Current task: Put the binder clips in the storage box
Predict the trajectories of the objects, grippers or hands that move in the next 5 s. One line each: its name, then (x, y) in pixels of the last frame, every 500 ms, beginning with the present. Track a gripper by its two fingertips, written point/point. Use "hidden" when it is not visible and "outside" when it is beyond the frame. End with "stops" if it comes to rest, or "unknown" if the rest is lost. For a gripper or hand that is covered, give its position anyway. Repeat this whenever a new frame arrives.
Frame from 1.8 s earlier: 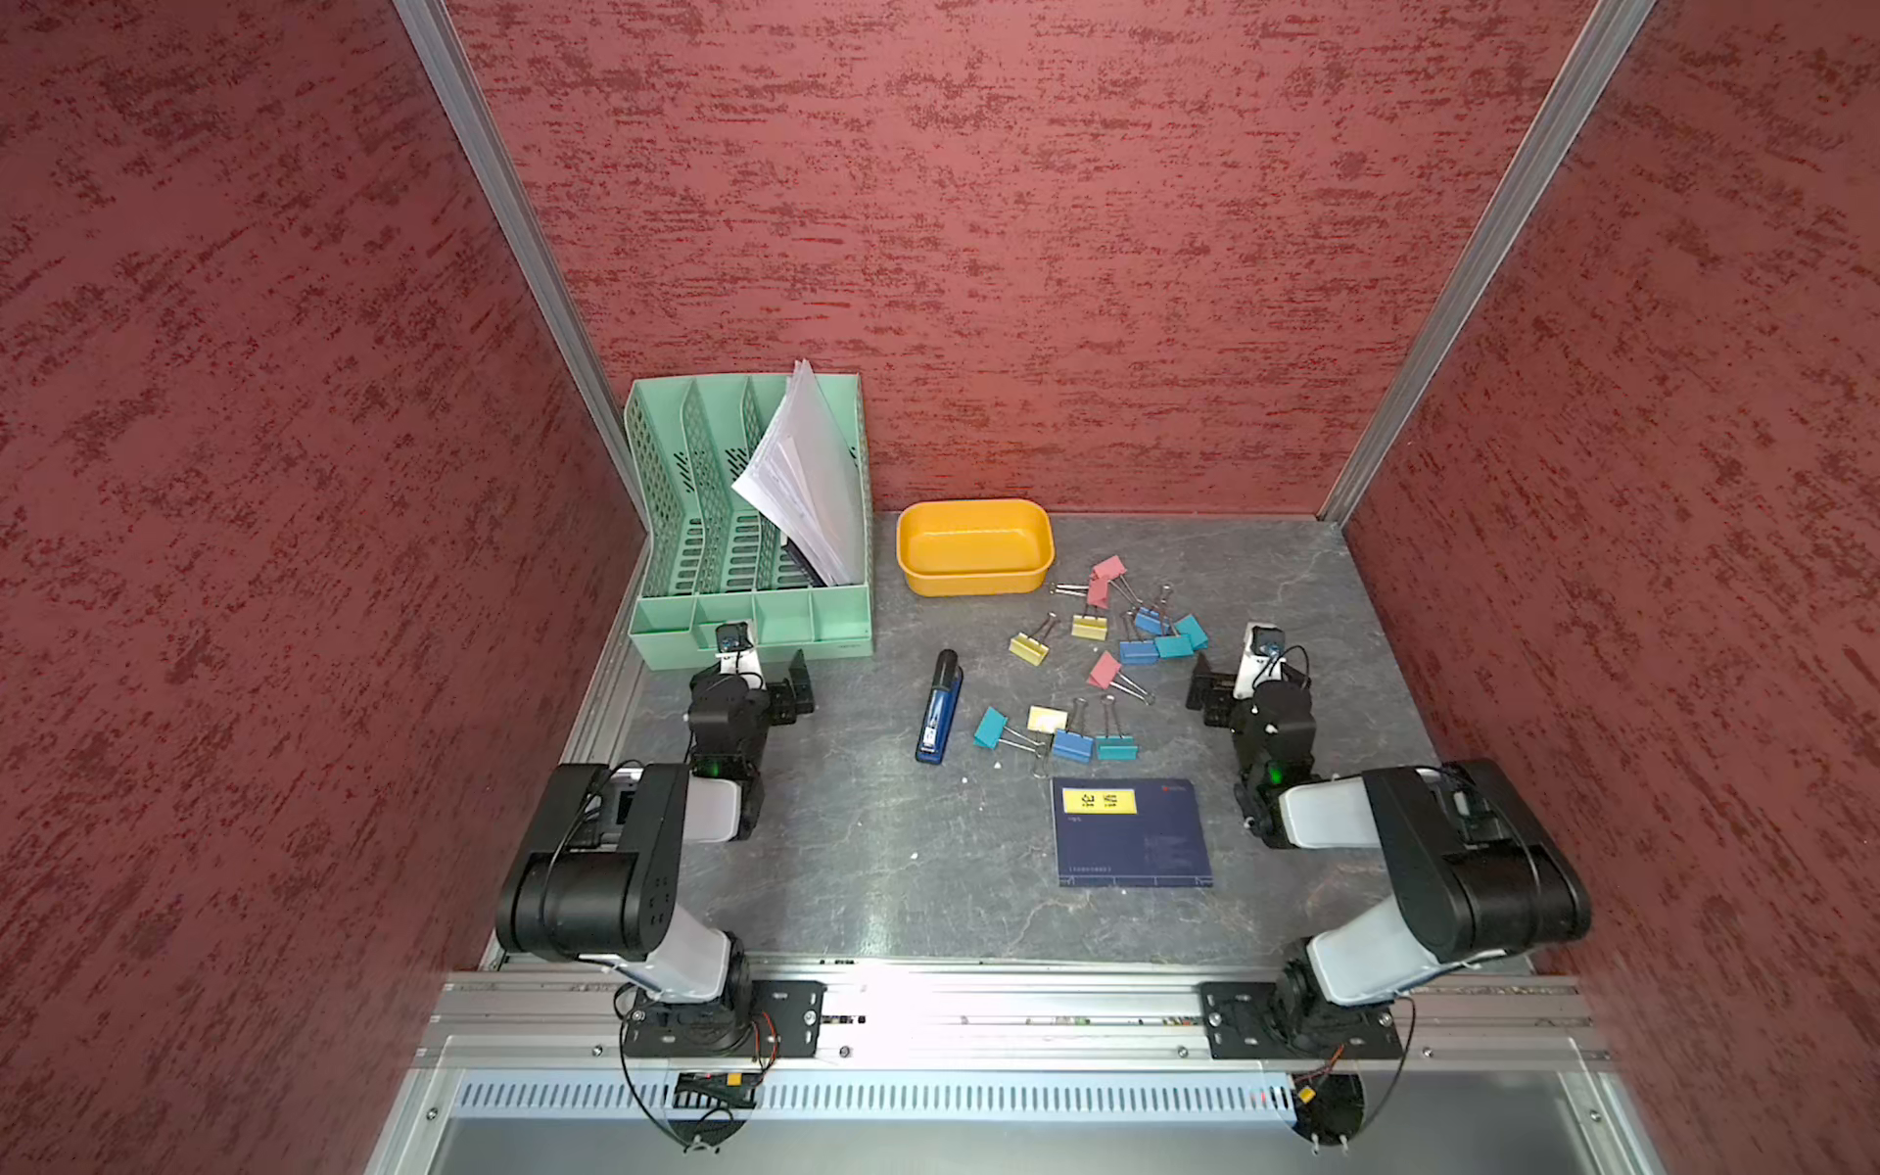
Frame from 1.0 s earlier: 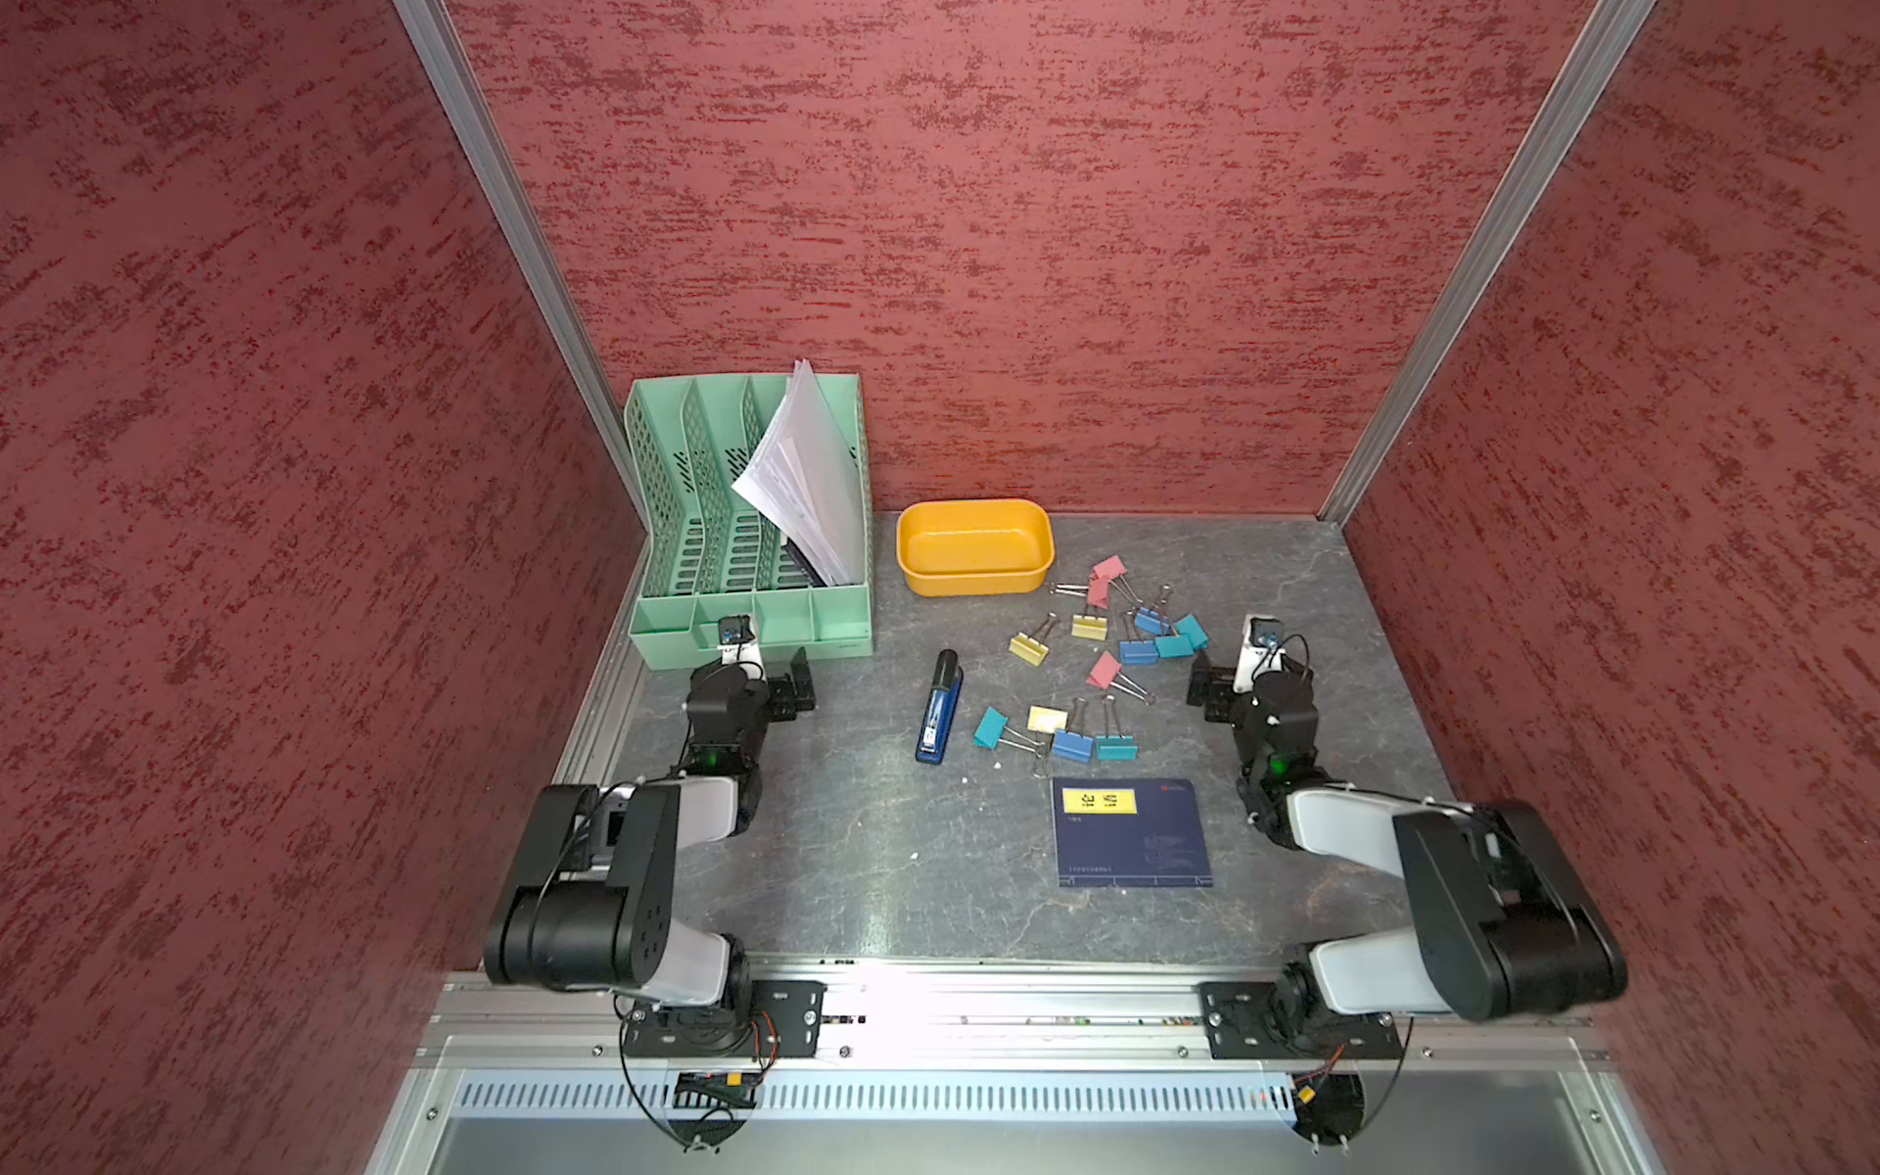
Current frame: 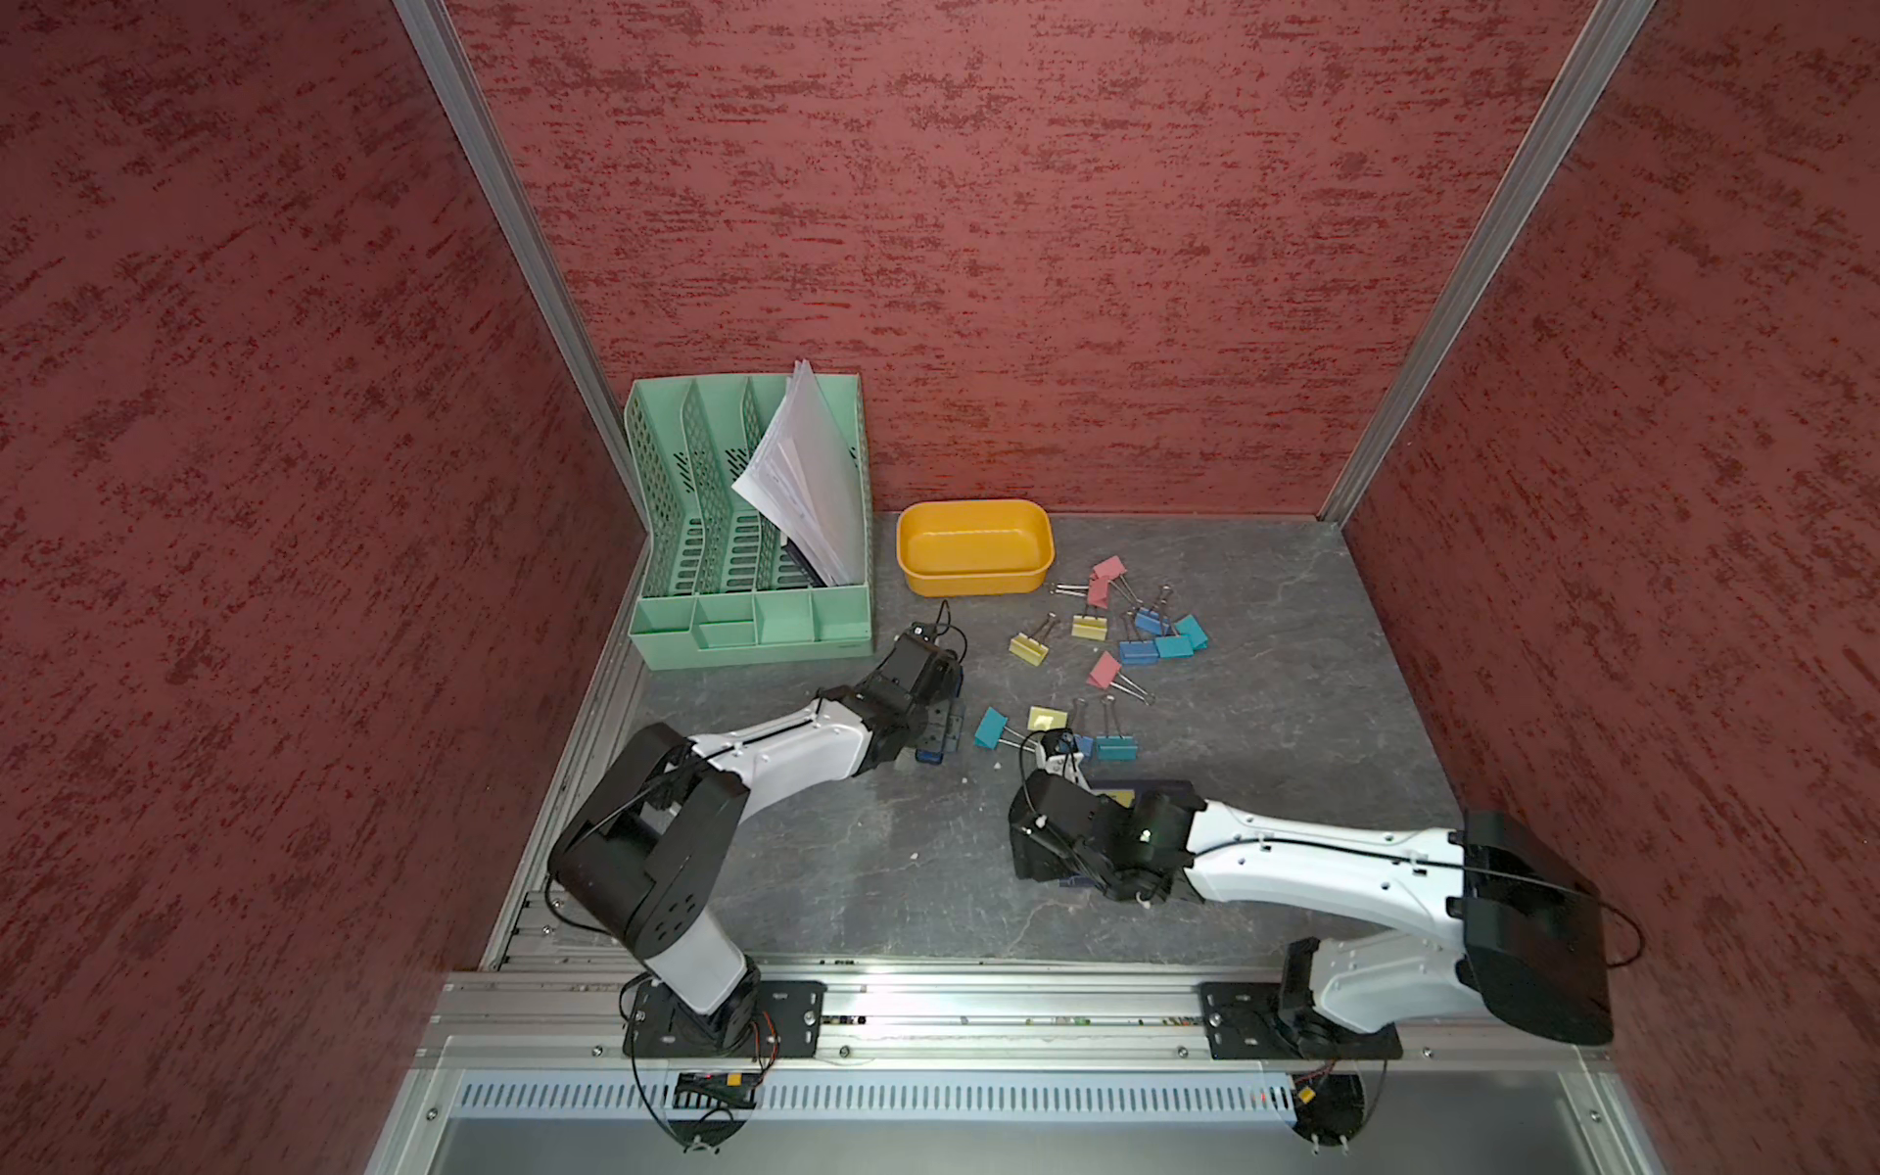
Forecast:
yellow storage box: (975, 546) (975, 546) (975, 546) (975, 546) (975, 546) (975, 546) (977, 546) (980, 546) (984, 546) (991, 572) (1012, 698)
blue stapler: (940, 708) (932, 704) (879, 707) (809, 713) (783, 714) (781, 714) (781, 714) hidden hidden hidden hidden
dark blue notebook: (1131, 831) (1133, 831) (1201, 830) (1268, 830) (1285, 831) stops
robot's left gripper: (892, 703)/(951, 716) (914, 702)/(946, 708) (875, 701)/(893, 702) (804, 717)/(822, 713) (758, 727)/(796, 716) (792, 620)/(849, 607) (881, 552)/(931, 545) (896, 541)/(943, 534) (897, 566)/(934, 562) (911, 573)/(920, 573) (908, 595)/(918, 594)
robot's right gripper: (1011, 841)/(1071, 830) (1004, 859)/(1043, 852) (1071, 814)/(1103, 821) (1146, 797)/(1182, 813) (1142, 756)/(1196, 779) (1061, 569)/(1114, 584) (1042, 553)/(1088, 564) (1034, 554)/(1076, 563) (1039, 560)/(1062, 564) (1054, 571)/(1058, 572) (1083, 598)/(1088, 598)

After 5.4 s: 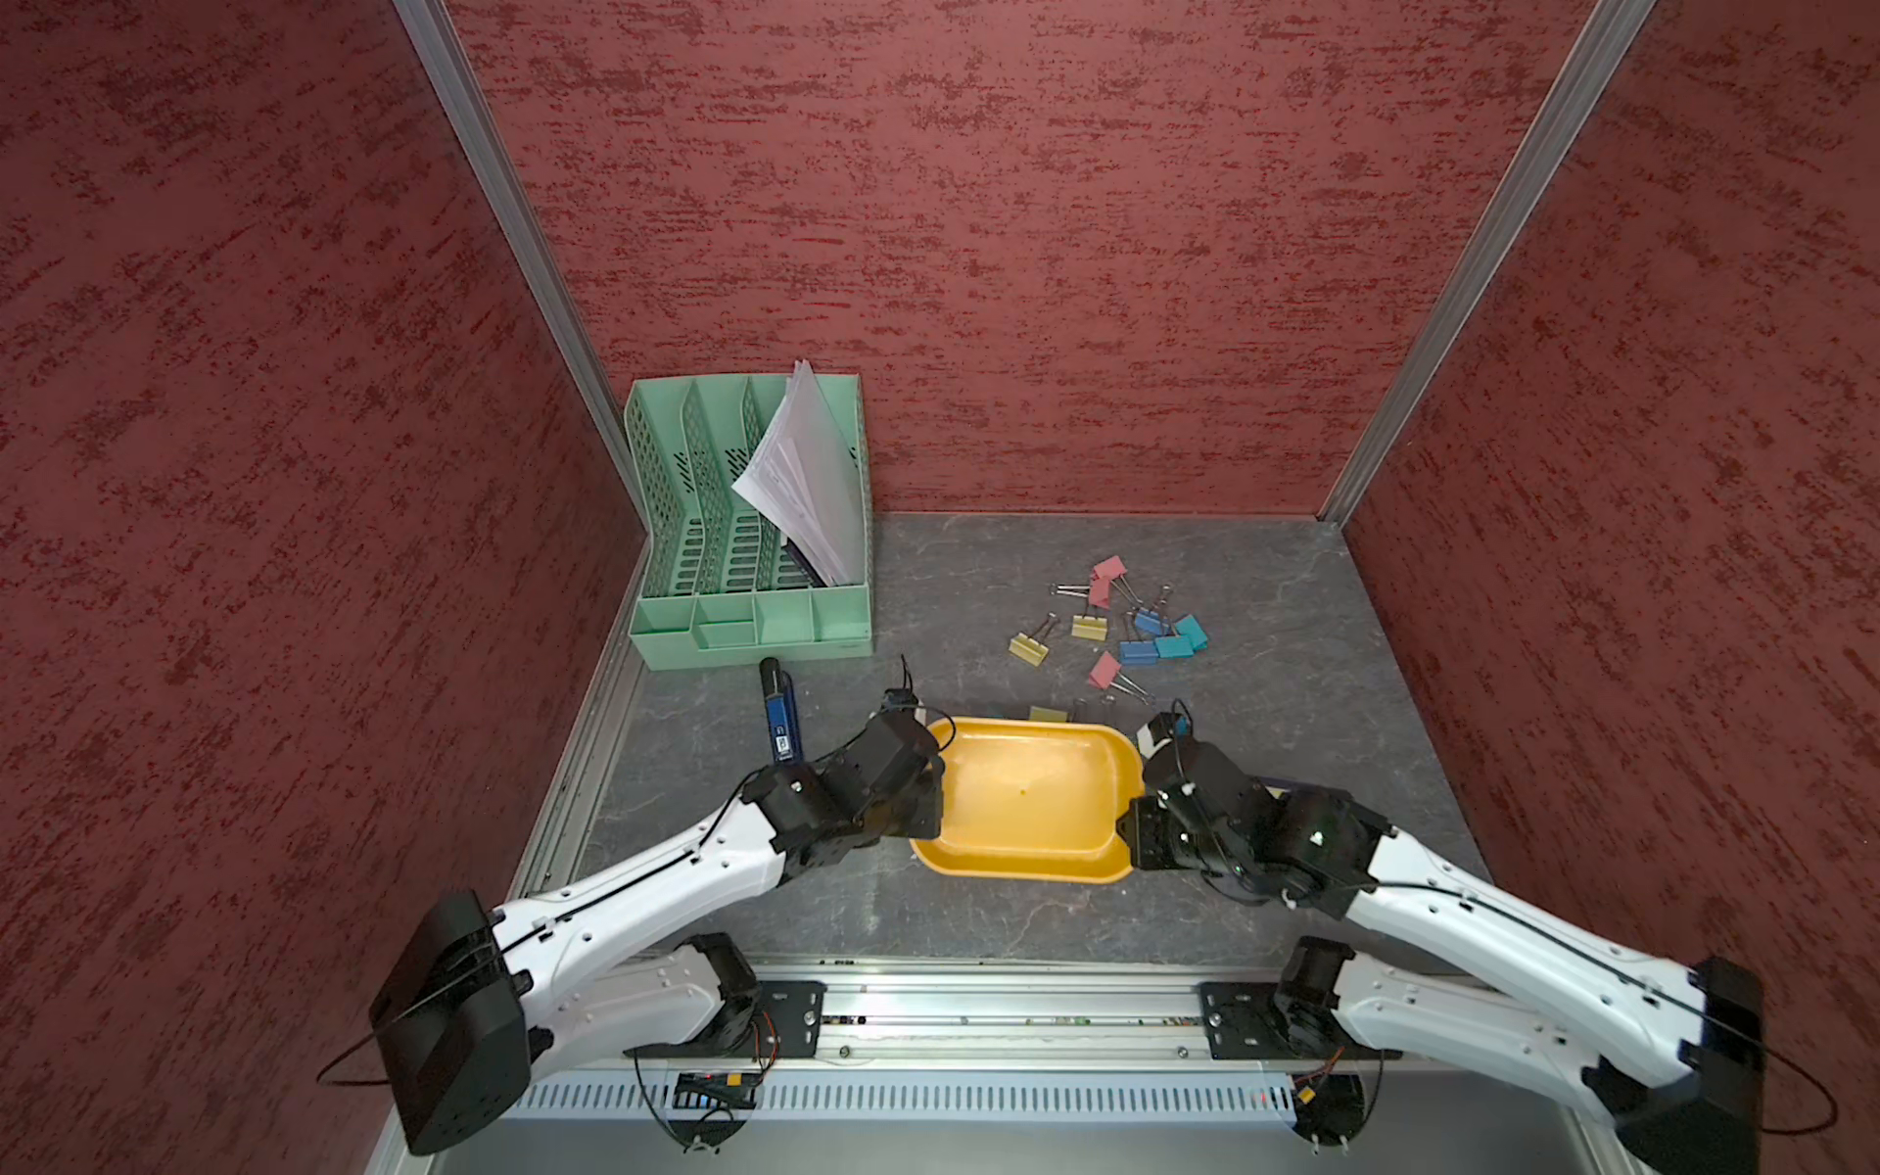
yellow storage box: (1028, 799) (1021, 839) (1015, 864) (1014, 864) (1014, 864) (1014, 864) (1011, 862) stops
robot's left gripper: (923, 793)/(935, 794) (900, 861)/(924, 861) (893, 847)/(940, 847) (882, 829)/(929, 828) (877, 829)/(924, 827) (870, 834)/(918, 831) (867, 830)/(915, 827) stops
robot's right gripper: (1118, 831)/(1127, 831) (1110, 899)/(1154, 902) (1070, 742)/(1125, 750) (1012, 666)/(1054, 676) (982, 620)/(992, 622) (1000, 636)/(1010, 637) (1008, 638)/(1018, 638) (1041, 656)/(1068, 654) (1030, 650)/(1071, 656) (1015, 629)/(1056, 637) (1017, 627)/(1059, 633)

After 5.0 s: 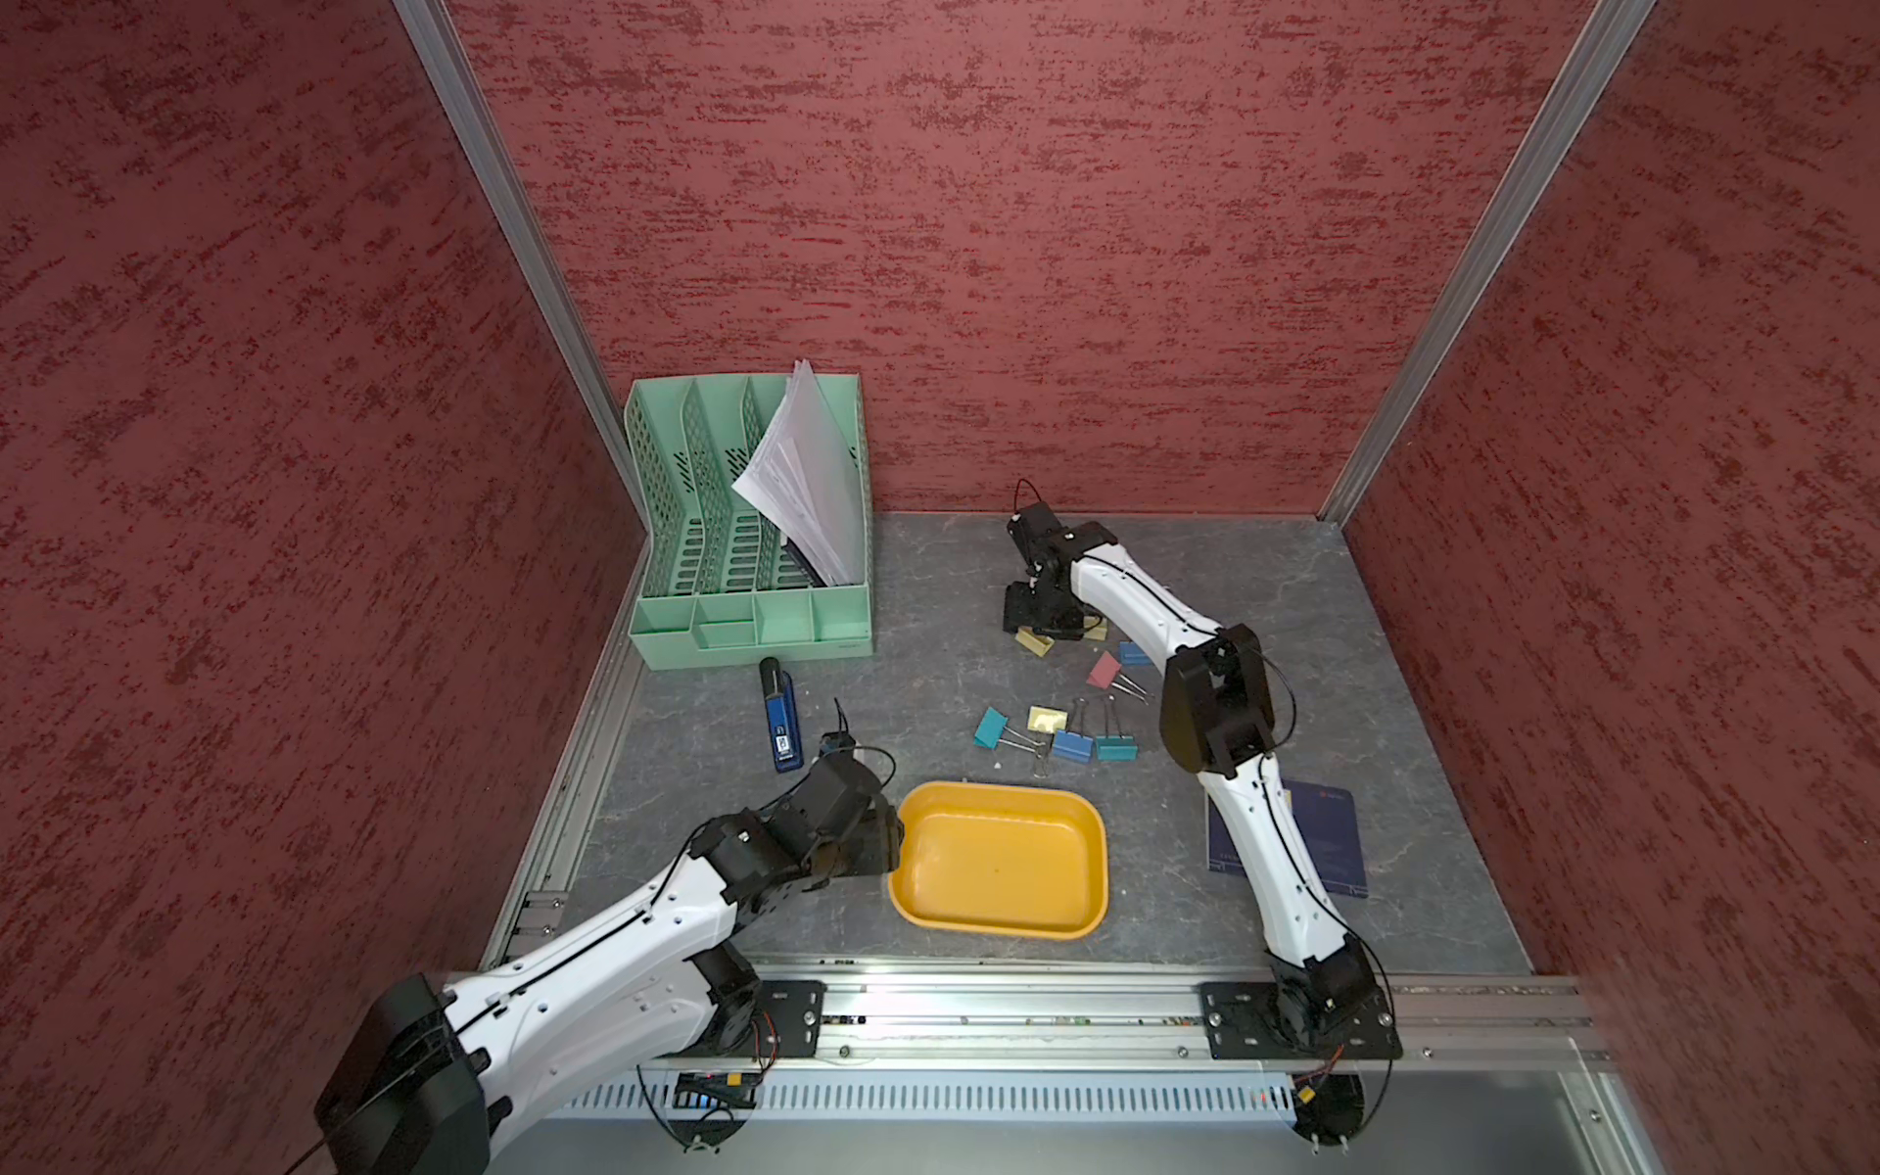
yellow binder clip: (1037, 637) (1040, 649) (1043, 661) (1046, 669) (1049, 667) hidden hidden (1049, 667) stops
robot's right gripper: (1017, 627)/(1059, 633) (1026, 638)/(1058, 640) (1032, 660)/(1051, 659) (1024, 654)/(1054, 649) (1064, 660)/(1064, 660) (1045, 691)/(1045, 691) (1027, 681)/(1027, 681) (1039, 630)/(1040, 630) (1078, 628)/(1079, 628) (1092, 672)/(1093, 672) (1075, 706)/(1094, 703)

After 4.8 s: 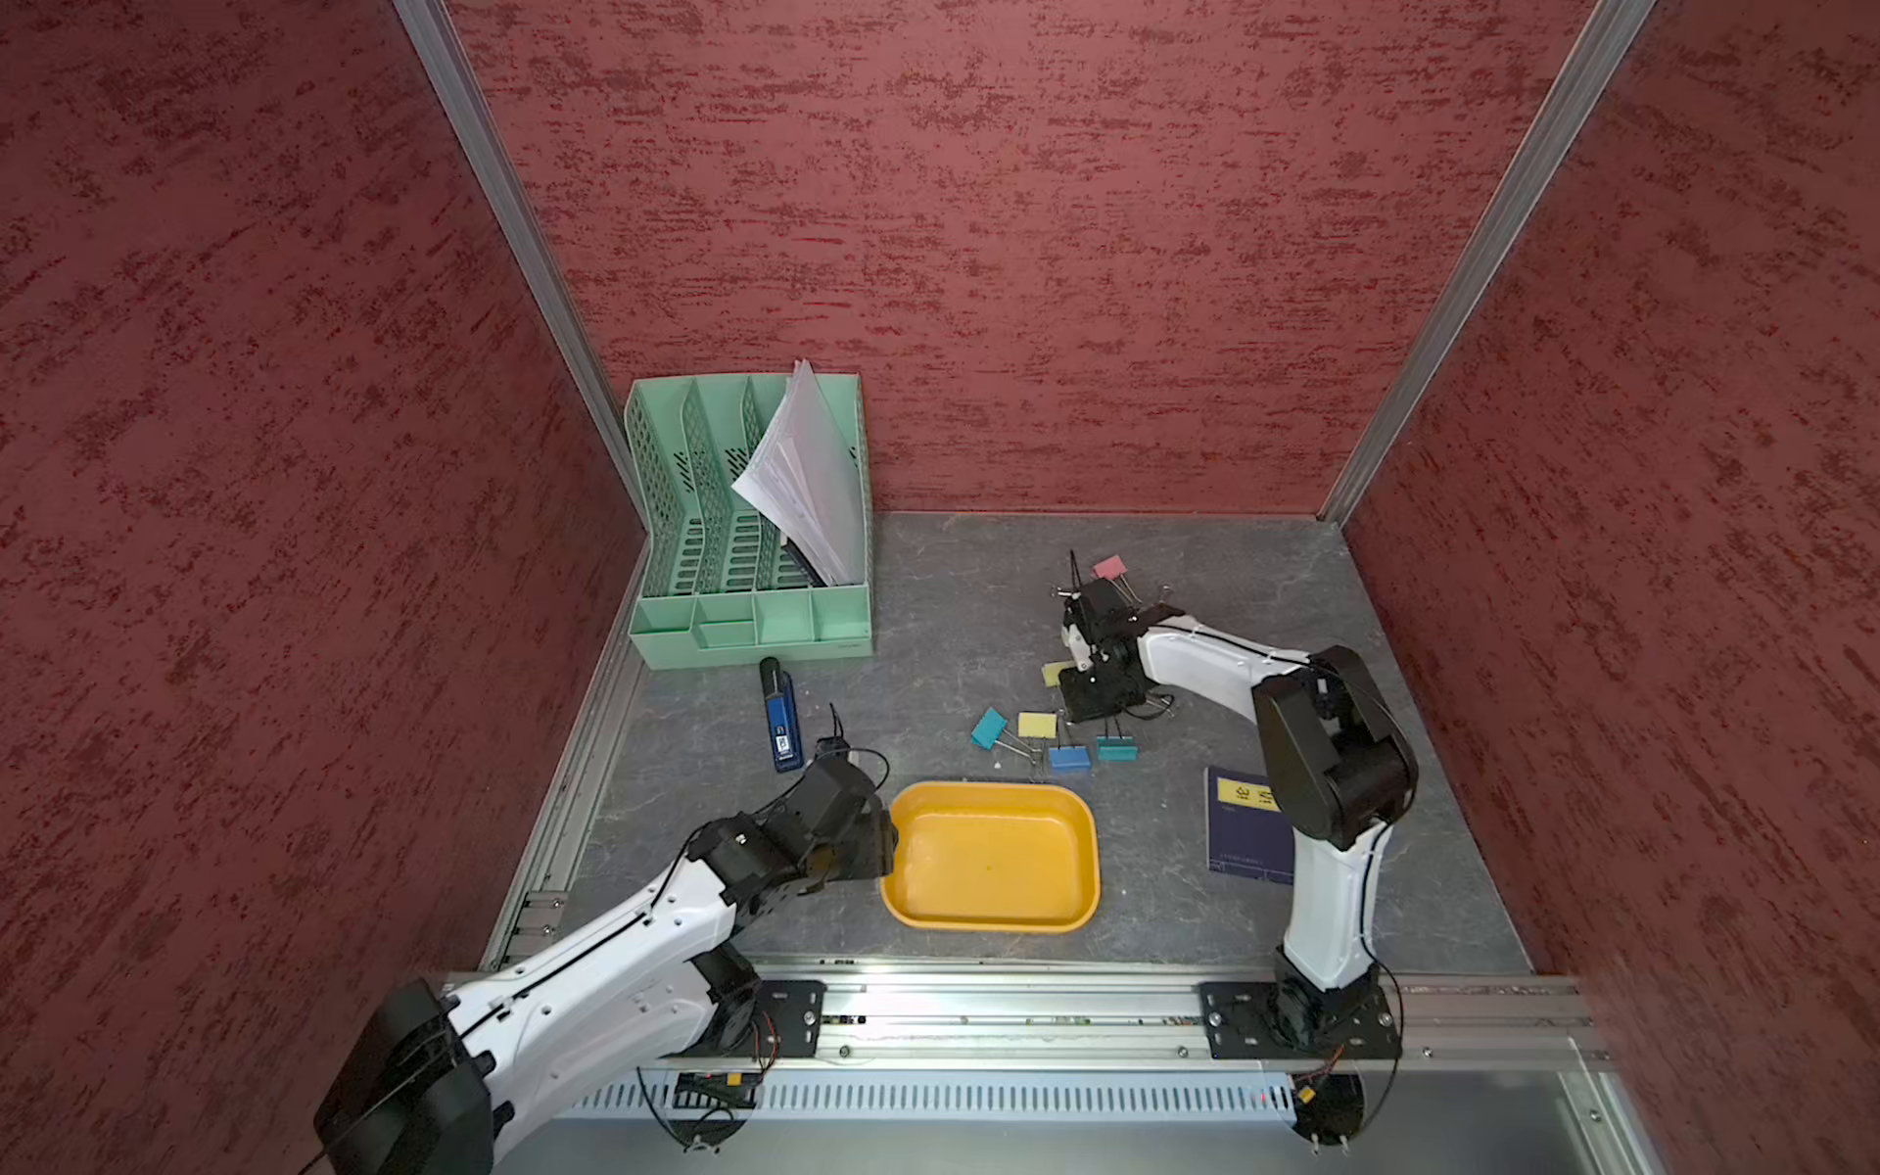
yellow binder clip: (1061, 673) hidden hidden hidden (1010, 778) (1002, 831) (993, 864) stops
robot's right gripper: (1082, 710)/(1083, 710) (1060, 686)/(1105, 681) (1037, 679)/(1087, 678) (1046, 677)/(1078, 676) (1022, 664)/(1058, 656) (965, 845)/(998, 824) (1006, 716)/(1064, 703) (1005, 725)/(1060, 714) (1010, 734)/(1064, 724) (1013, 725)/(1054, 719) (1011, 717)/(1057, 711)

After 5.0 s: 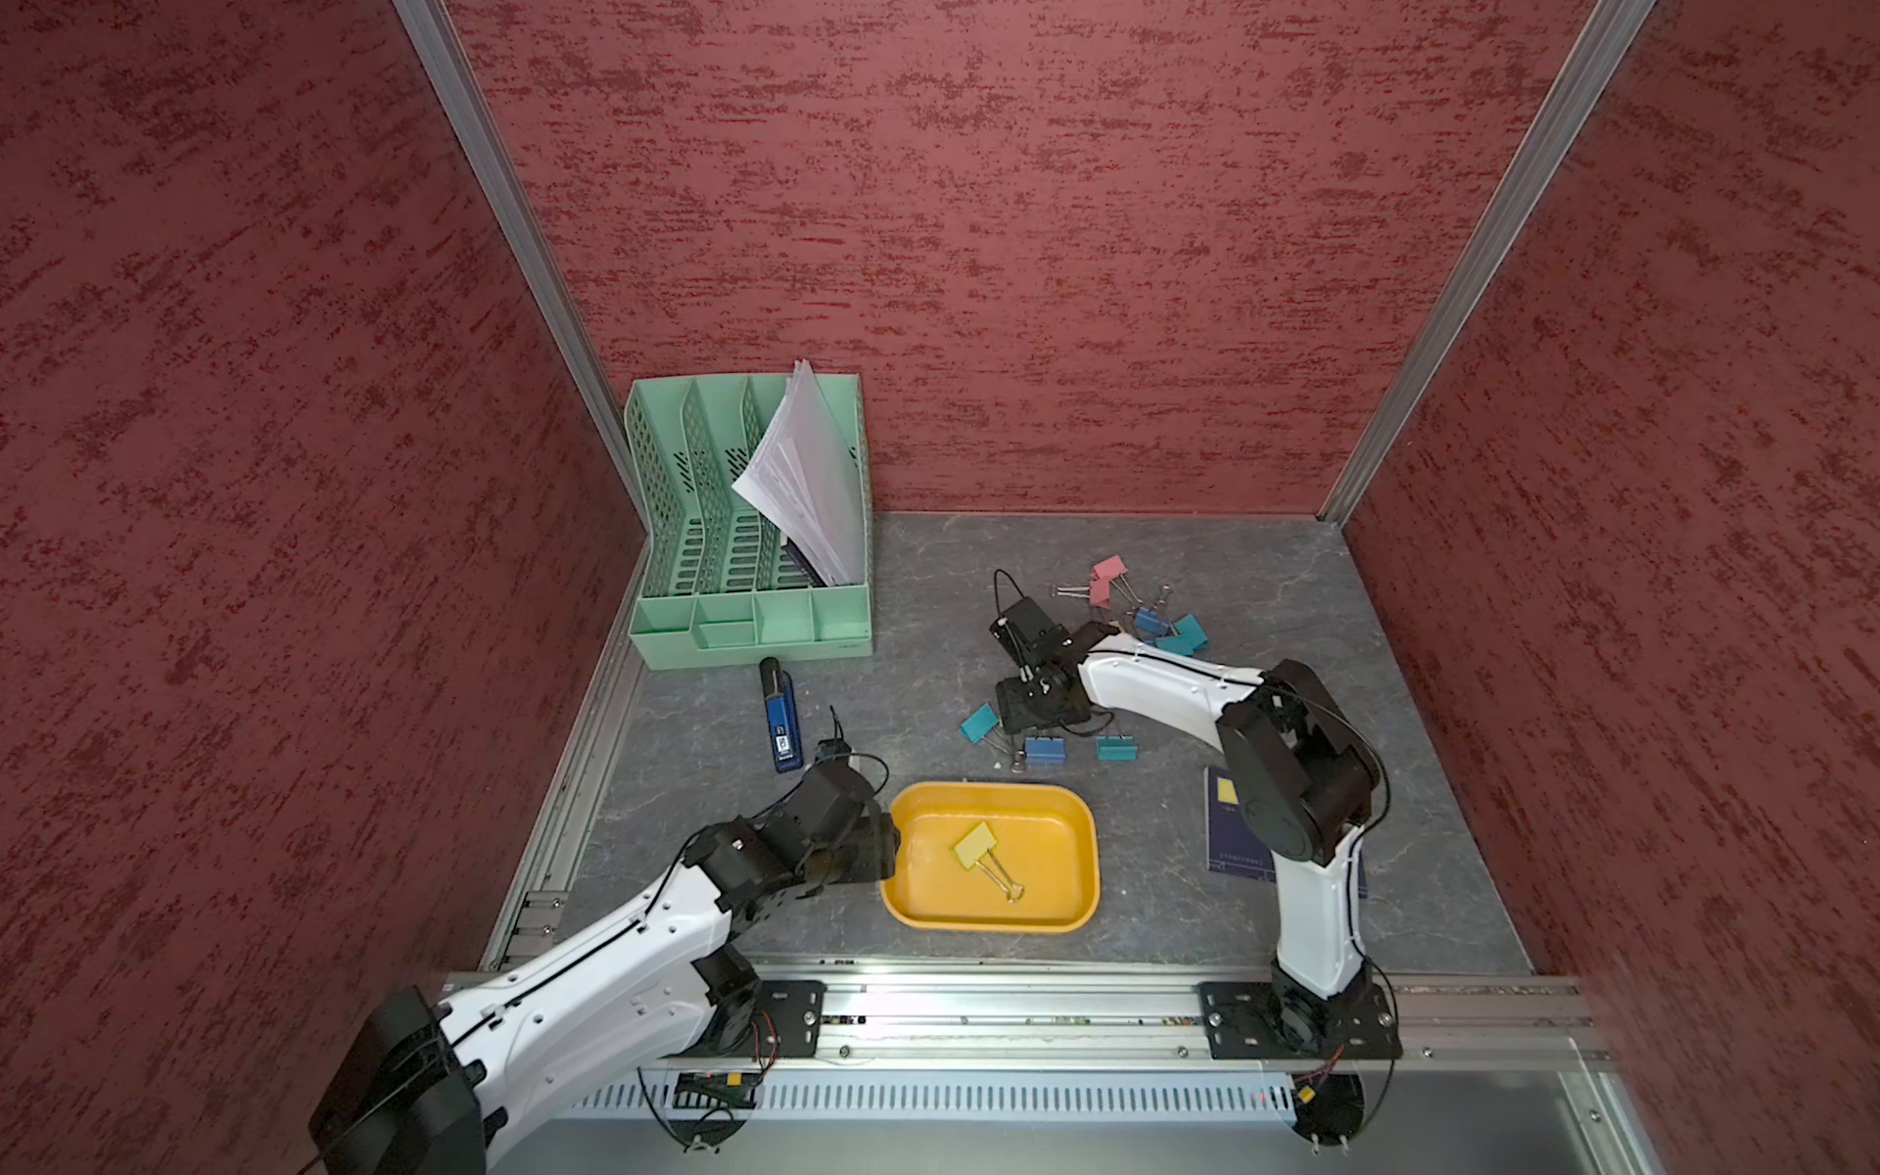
yellow binder clip: (1019, 731) (1019, 728) (1016, 728) (1015, 728) (1014, 728) (1016, 726) (1016, 696) (1014, 799) (1033, 858) stops
blue binder clip: (1043, 746) (1043, 746) (1043, 746) (1043, 743) (1043, 740) (1049, 734) (1031, 723) hidden hidden hidden (1005, 734)
robot's right gripper: (1011, 717)/(1057, 711) (1005, 707)/(1055, 706) (990, 708)/(1042, 709) (995, 715)/(1042, 716) (999, 709)/(1036, 710) (1004, 704)/(1040, 703) (987, 672)/(1026, 666) (977, 770)/(1015, 754) (995, 834)/(1042, 810) (947, 732)/(1003, 704) (950, 728)/(1002, 703)

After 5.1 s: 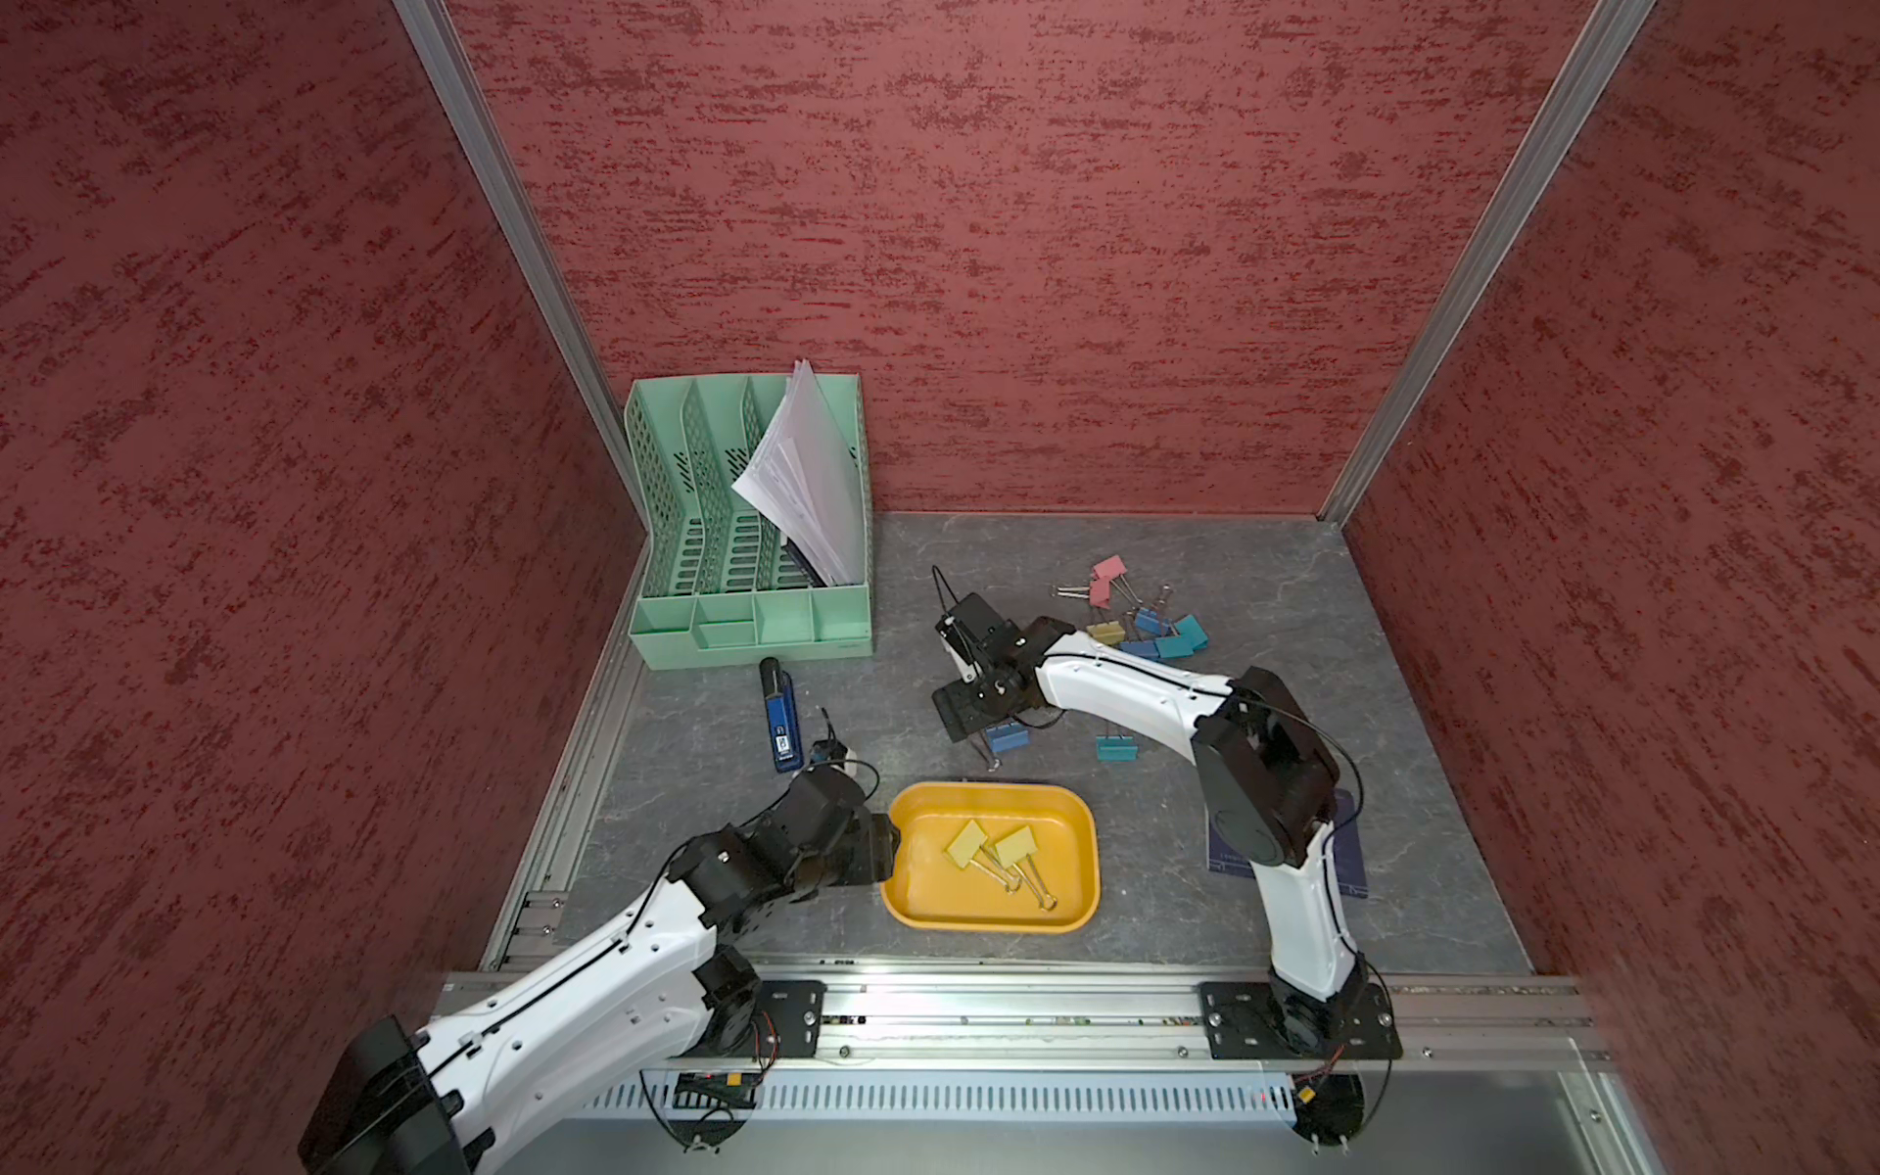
teal binder clip: (972, 726) (972, 728) (969, 727) (971, 717) (988, 729) (981, 810) (954, 863) (939, 875) stops
robot's right gripper: (947, 723)/(999, 699) (944, 736)/(993, 713) (942, 725)/(977, 709) (950, 714)/(981, 700) (956, 692)/(989, 676) (941, 811)/(971, 784) (904, 869)/(934, 837) (910, 874)/(954, 825) (961, 715)/(1020, 687) (976, 745)/(1031, 712) (982, 752)/(1027, 724)

